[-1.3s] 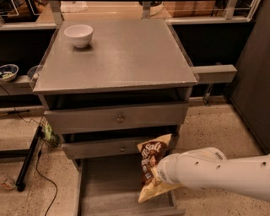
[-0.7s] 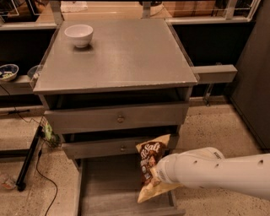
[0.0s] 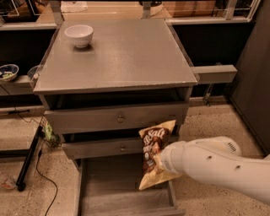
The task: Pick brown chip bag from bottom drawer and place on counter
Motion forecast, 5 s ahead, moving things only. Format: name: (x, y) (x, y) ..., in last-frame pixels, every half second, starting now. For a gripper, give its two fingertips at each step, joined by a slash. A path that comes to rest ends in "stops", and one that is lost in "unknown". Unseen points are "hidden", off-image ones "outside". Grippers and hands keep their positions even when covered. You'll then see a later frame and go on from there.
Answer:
brown chip bag: (161, 154) (161, 145) (163, 134) (168, 119) (172, 111) (175, 95) (174, 86) (174, 76) (174, 63) (171, 51) (170, 48)
robot gripper: (155, 161)/(157, 157) (155, 152)/(157, 148) (158, 142)/(160, 138) (162, 129)/(165, 124) (166, 120)/(168, 115) (168, 103)/(170, 98) (168, 92)/(170, 87) (168, 81)/(169, 76) (168, 66)/(170, 62) (165, 51)/(166, 47) (165, 49)/(166, 45)

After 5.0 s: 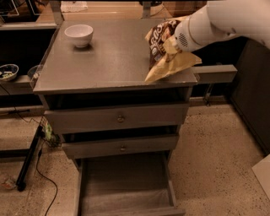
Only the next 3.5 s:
brown chip bag: (170, 48) (166, 47) (161, 45) (158, 48) (155, 51) stops
robot gripper: (165, 49)/(166, 45) (161, 46)/(163, 42) (158, 43)/(159, 39) (155, 48)/(156, 44) (152, 52)/(153, 49) (152, 52)/(153, 49) (148, 54)/(152, 45) (144, 56)/(151, 41)

